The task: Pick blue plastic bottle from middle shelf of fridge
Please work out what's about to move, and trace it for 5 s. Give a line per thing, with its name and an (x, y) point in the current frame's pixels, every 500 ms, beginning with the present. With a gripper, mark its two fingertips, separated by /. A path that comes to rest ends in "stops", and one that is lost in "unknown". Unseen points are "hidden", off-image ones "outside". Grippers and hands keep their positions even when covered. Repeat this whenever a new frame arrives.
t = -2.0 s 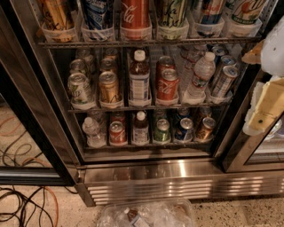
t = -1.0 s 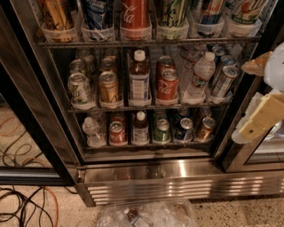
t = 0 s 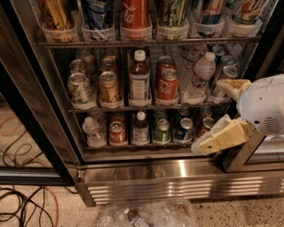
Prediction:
robot gripper with yellow fingers: (193, 149)/(217, 83) (192, 150)/(216, 83) (189, 150)/(214, 85) (176, 150)/(208, 88) (162, 149)/(201, 90) (151, 146)/(192, 87) (150, 141)/(193, 83) (138, 139)/(186, 87) (128, 138)/(178, 94) (122, 137)/(174, 90) (122, 137)/(176, 89)

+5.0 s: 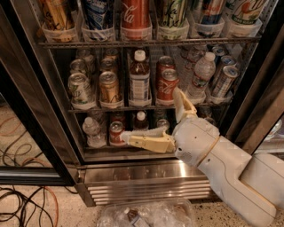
robot gripper with yellow fingers: (122, 137)/(176, 89) (128, 135)/(185, 90) (138, 133)/(197, 92) (143, 132)/(201, 94) (148, 131)/(206, 97) (156, 131)/(211, 104) (154, 132)/(209, 103) (151, 131)/(205, 100) (148, 129)/(203, 100) (143, 128)/(198, 100) (132, 127)/(187, 98)

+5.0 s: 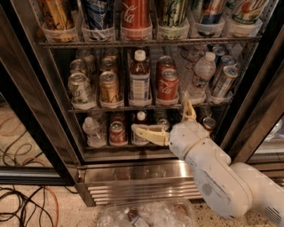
robot gripper with yellow fingers: (132, 127)/(187, 98) (122, 125)/(175, 94) (113, 125)/(165, 89) (108, 126)/(158, 87) (103, 126)/(153, 89) (100, 126)/(150, 90) (104, 124)/(156, 90) (113, 121)/(167, 90) (113, 122)/(167, 89) (111, 124)/(165, 90) (109, 125)/(162, 90)

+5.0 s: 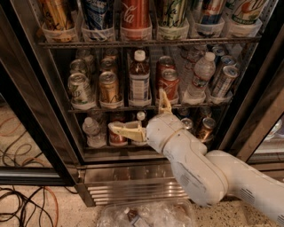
robot gripper with yellow fingers: (109, 125)/(162, 90) (110, 120)/(163, 93) (111, 116)/(162, 95) (113, 112)/(158, 95) (117, 109)/(154, 95) (116, 107)/(152, 92) (116, 106)/(151, 90) (116, 100)/(151, 86) (118, 96)/(153, 84) (118, 93)/(152, 80) (117, 88)/(152, 76)

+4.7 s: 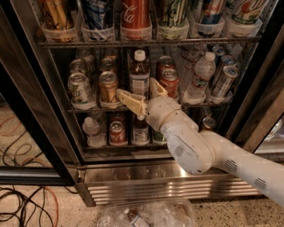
second blue-labeled plastic tea bottle: (138, 65) (138, 65) (138, 65) (138, 65) (138, 65) (136, 65) (134, 65) (134, 65) (133, 66) stops
robot gripper with yellow fingers: (118, 91)/(152, 78) (117, 87)/(152, 74) (116, 82)/(152, 70) (115, 81)/(152, 69) (114, 80)/(151, 68) (114, 78)/(150, 66) (118, 75)/(148, 66) (122, 73)/(148, 67) stops

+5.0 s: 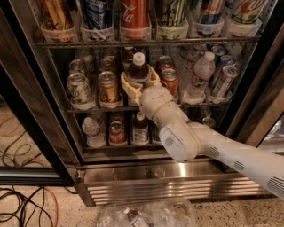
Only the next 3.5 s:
blue-labeled plastic tea bottle: (138, 80) (139, 80) (137, 79) (137, 79) (141, 82) (145, 85) (153, 96) (161, 112)
second blue-labeled plastic tea bottle: (132, 67) (134, 68) (136, 69) (138, 72) (139, 74) (139, 77) stops
robot gripper with yellow fingers: (122, 73)/(148, 66) (123, 73)/(149, 65) (122, 72)/(148, 65) (121, 73)/(148, 65) (125, 78)/(152, 66) (129, 84)/(155, 68) (136, 97)/(162, 77) (144, 114)/(167, 91)

